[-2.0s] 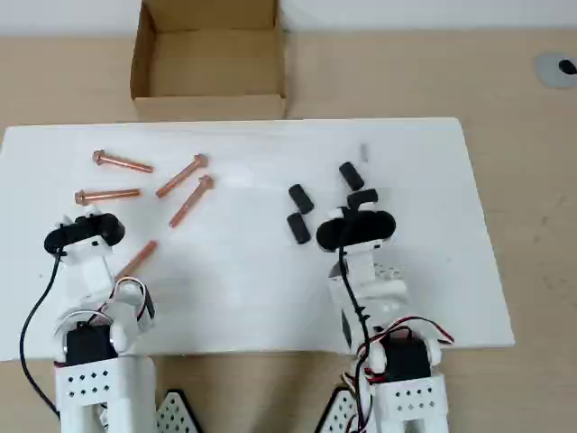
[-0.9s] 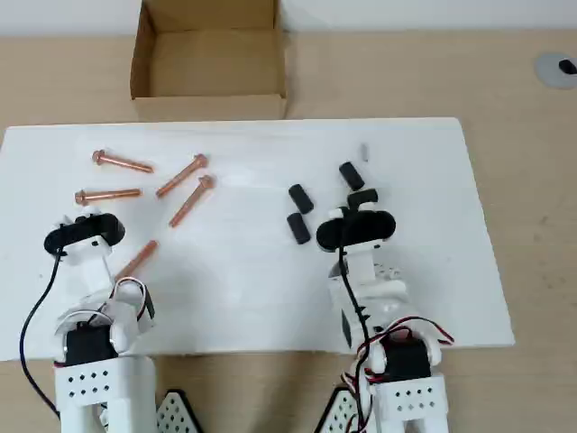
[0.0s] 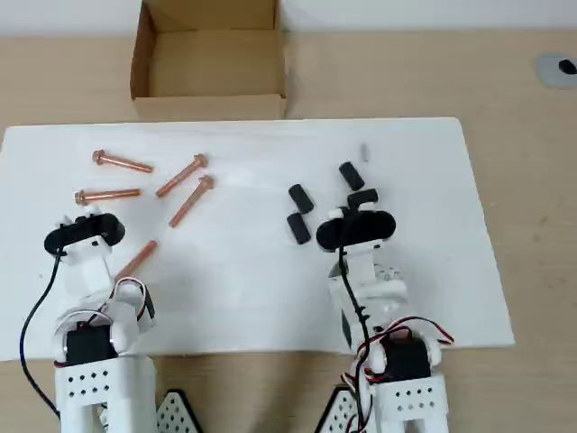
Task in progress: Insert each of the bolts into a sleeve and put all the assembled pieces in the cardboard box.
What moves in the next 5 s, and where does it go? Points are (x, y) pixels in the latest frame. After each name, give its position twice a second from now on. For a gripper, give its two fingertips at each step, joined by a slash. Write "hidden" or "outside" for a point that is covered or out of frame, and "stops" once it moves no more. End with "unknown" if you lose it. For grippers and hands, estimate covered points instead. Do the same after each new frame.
left gripper: (88, 245)/(99, 243) (88, 245)/(99, 243) (88, 245)/(99, 243) (87, 241)/(98, 238) (75, 217)/(85, 212) (69, 197)/(82, 188) (69, 198)/(81, 183) (69, 212)/(77, 190) (74, 219)/(79, 190) (82, 221)/(83, 186) (90, 207)/(88, 178)
right gripper: (351, 240)/(362, 238) (351, 240)/(362, 238) (351, 240)/(362, 238) (351, 240)/(362, 238) (357, 222)/(370, 219) (355, 190)/(370, 185) (349, 173)/(367, 166) (345, 172)/(366, 163) (344, 173)/(366, 163) (343, 174)/(366, 164) (340, 178)/(366, 166)

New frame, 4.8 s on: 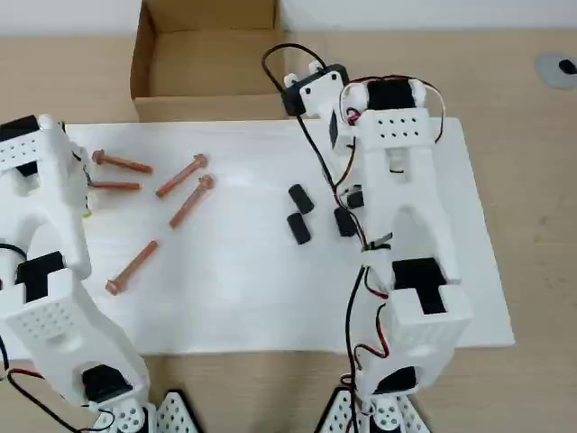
copper bolt: (109, 185) (109, 183) (109, 183) (109, 183) (108, 189) (117, 185) (126, 181) (124, 181) (119, 181) (114, 182) (112, 182)
copper bolt: (123, 161) (123, 161) (123, 161) (123, 161) (121, 173) (121, 177) stops
left gripper: (87, 214)/(85, 181) (95, 198)/(94, 173) (96, 194)/(96, 171) (98, 192)/(102, 175) (99, 193)/(105, 182) (107, 182)/(115, 173) (114, 170)/(125, 164) (112, 174)/(125, 168) (108, 181)/(123, 175) (104, 189)/(120, 183) (103, 190)/(120, 184)
right gripper: (342, 177)/(366, 166) (338, 179)/(365, 167) (330, 185)/(368, 168) (329, 185)/(370, 168) (352, 180)/(390, 166) (341, 192)/(379, 177) (330, 204)/(367, 188) (315, 212)/(351, 194) (298, 218)/(334, 199) (282, 224)/(317, 204) (284, 227)/(313, 210)

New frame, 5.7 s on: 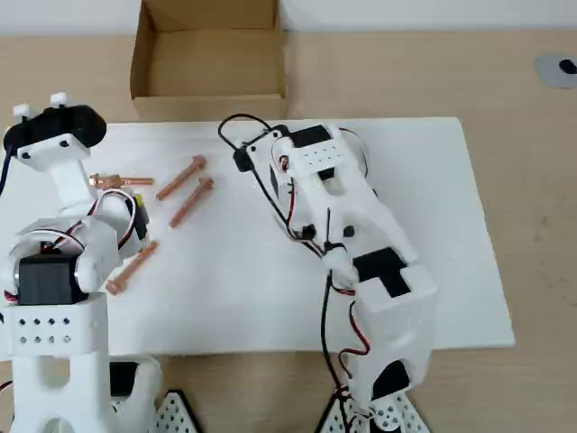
copper bolt: (111, 182) (100, 184) (90, 186) (90, 184) (105, 178) (123, 174) (152, 177) (182, 180) (190, 189) (192, 199) (187, 190)
black sleeve: (305, 226) hidden hidden hidden hidden (224, 222) (222, 225) (220, 227) stops
left gripper: (103, 190)/(120, 184) (94, 191)/(112, 184) (85, 192)/(103, 183) (85, 190)/(106, 180) (98, 183)/(125, 170) (114, 178)/(146, 164) (142, 179)/(171, 168) (170, 179)/(196, 172) (174, 188)/(201, 181) (172, 199)/(201, 190) (169, 186)/(199, 181)
right gripper: (295, 229)/(311, 220) (301, 202)/(319, 193) (308, 176)/(326, 165) (294, 172)/(313, 160) (249, 203)/(270, 189) (213, 229)/(235, 212) (211, 232)/(232, 214) (210, 235)/(230, 215) stops

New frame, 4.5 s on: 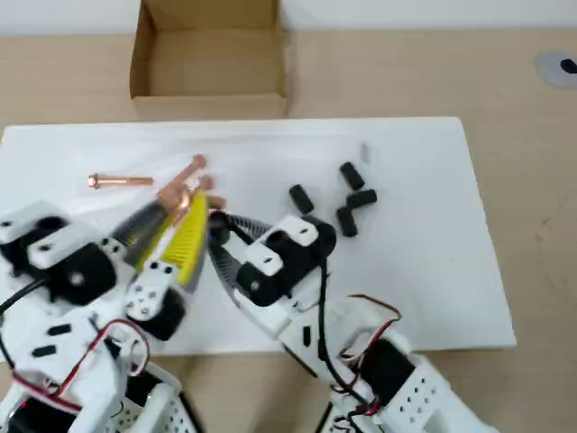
copper bolt: (192, 199) (187, 190) (199, 200) (201, 202) (204, 204) (208, 205) (208, 202) (208, 202) (208, 209) (219, 226) (246, 195)
black sleeve: (219, 226) (219, 229) (220, 231) (220, 231) (221, 232) (222, 233) (221, 234) (220, 235) (222, 235) (222, 235) (248, 202)
left gripper: (172, 199)/(201, 190) (169, 186)/(199, 181) (182, 196)/(211, 190) (184, 198)/(212, 192) (188, 201)/(214, 195) (193, 204)/(217, 197) (191, 197)/(215, 189) (195, 196)/(223, 192) (211, 208)/(249, 216) (171, 205)/(215, 207) (142, 208)/(187, 210)
right gripper: (209, 235)/(227, 214) (206, 237)/(228, 218) (210, 240)/(229, 219) (211, 241)/(229, 219) (212, 242)/(230, 220) (213, 243)/(231, 222) (212, 244)/(230, 223) (211, 244)/(230, 223) (212, 244)/(231, 223) (211, 244)/(232, 223) (234, 204)/(258, 190)

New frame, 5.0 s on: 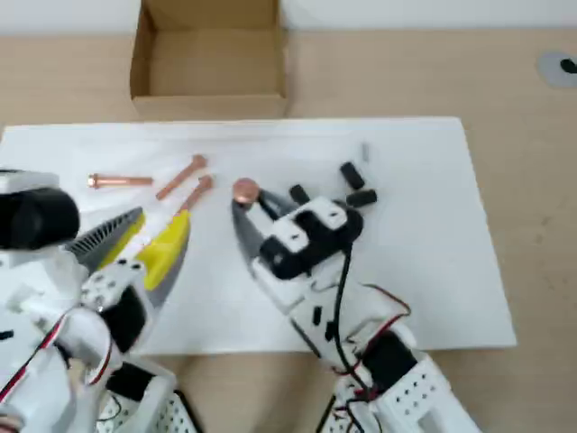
copper bolt: (246, 195) (285, 92) hidden hidden hidden hidden hidden (258, 85) stops
black sleeve: (248, 202) (285, 103) hidden hidden hidden hidden hidden hidden hidden hidden hidden
left gripper: (142, 208)/(187, 210) (110, 223)/(150, 220) (99, 234)/(139, 229) (100, 236)/(140, 231) (104, 244)/(146, 237) (112, 232)/(152, 213) (89, 191)/(123, 163) (81, 186)/(96, 134) (84, 196)/(92, 147) (88, 198)/(94, 154) (92, 193)/(97, 157)
right gripper: (234, 204)/(258, 190) (262, 83)/(285, 76) (232, 15)/(253, 9) (240, 37)/(259, 31) (246, 66)/(265, 61) (247, 69)/(268, 65) (250, 69)/(275, 64) (253, 77)/(280, 71) stops

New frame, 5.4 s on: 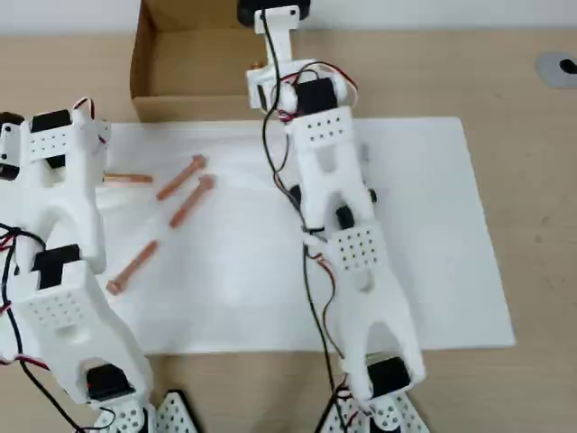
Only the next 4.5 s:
copper bolt: (121, 178) (150, 236) (150, 236) (150, 236) (150, 236) hidden hidden (150, 236) hidden (149, 234)
copper bolt: (182, 177) (182, 177) (182, 177) (182, 177) (182, 177) (182, 177) (182, 178) hidden (169, 141) (163, 172)
copper bolt: (132, 267) (153, 281) (180, 285) (191, 285) stops
left gripper: (96, 187)/(99, 160) (107, 185)/(116, 149) (109, 182)/(141, 158) (136, 170)/(175, 176) (160, 173)/(193, 193) (169, 167)/(196, 186) (181, 164)/(201, 179) (177, 149)/(193, 158) (166, 129)/(182, 134) (153, 155)/(169, 154)
right gripper: (253, 79)/(281, 74) (253, 79)/(281, 74) (256, 84)/(284, 78) (271, 99)/(299, 94) (298, 104)/(326, 101) (307, 110)/(335, 107) (315, 115)/(343, 112) (315, 115)/(343, 112) (315, 115)/(343, 112) (299, 135)/(327, 126)

